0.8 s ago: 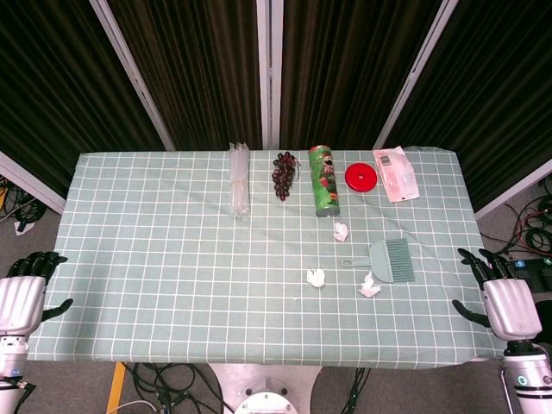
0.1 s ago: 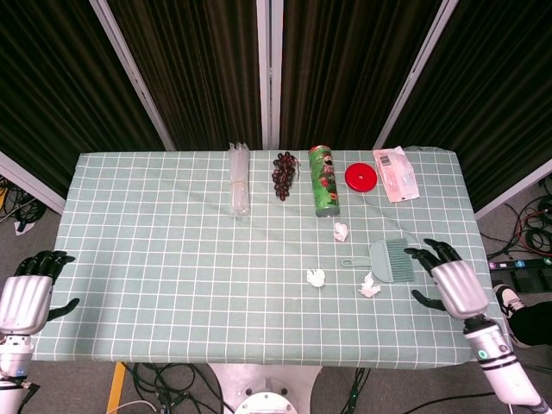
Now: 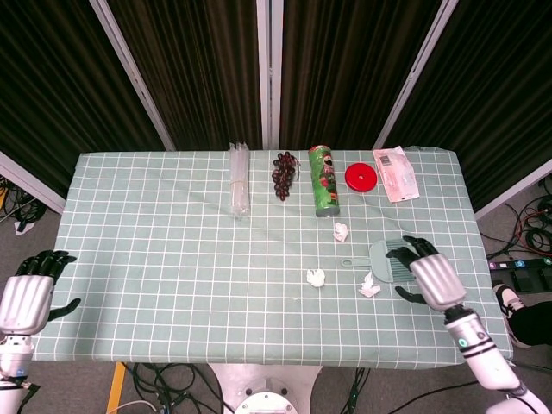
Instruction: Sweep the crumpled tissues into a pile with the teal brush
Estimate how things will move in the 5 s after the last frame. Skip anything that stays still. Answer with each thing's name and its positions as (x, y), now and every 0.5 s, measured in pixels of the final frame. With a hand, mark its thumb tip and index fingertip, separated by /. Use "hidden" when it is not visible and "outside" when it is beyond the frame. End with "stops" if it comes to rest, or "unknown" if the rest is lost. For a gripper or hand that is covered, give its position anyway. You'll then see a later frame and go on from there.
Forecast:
teal brush: (384, 261) (384, 261) (384, 261) (384, 261) (384, 261) (384, 261) (386, 258) (385, 248) (358, 238) (333, 234) (319, 250)
crumpled white tissue: (341, 232) (341, 232) (341, 232) (341, 232) (341, 232) (341, 232) (341, 232) (341, 232) hidden hidden (312, 257)
left robot hand: (79, 299)/(76, 258) (76, 307)/(72, 266) (78, 307)/(73, 267) (79, 308)/(74, 267) (79, 309)/(74, 269) (79, 310)/(74, 270) (78, 310)/(73, 271) (78, 309)/(72, 268) stops
right robot hand: (397, 287)/(386, 255) (361, 270)/(354, 250) (353, 271)/(348, 254) (355, 269)/(349, 254) (357, 268)/(350, 254) (356, 268)/(348, 255) (358, 267)/(351, 256) (361, 254)/(355, 241) (339, 240)/(334, 228) (319, 233)/(314, 220) (308, 251)/(302, 238)

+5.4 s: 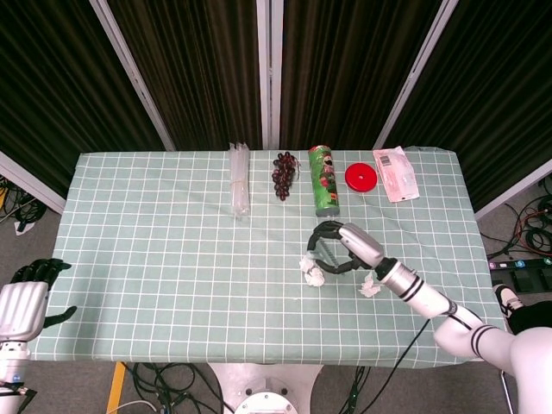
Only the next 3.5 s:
teal brush: (326, 254) (382, 275) (358, 276) (323, 271) (320, 260) (366, 256) (383, 264) (381, 266)
crumpled white tissue: (315, 278) (315, 278) (314, 278) (306, 277) (293, 275) stops
crumpled white tissue: (369, 286) (369, 286) (353, 288) (320, 289) (300, 290) stops
right robot hand: (317, 260)/(310, 248) (372, 270)/(370, 257) (346, 274)/(345, 261) (307, 270)/(306, 257) (304, 261)/(302, 248) (348, 259)/(345, 246) (363, 272)/(354, 256) (395, 271)/(392, 230)

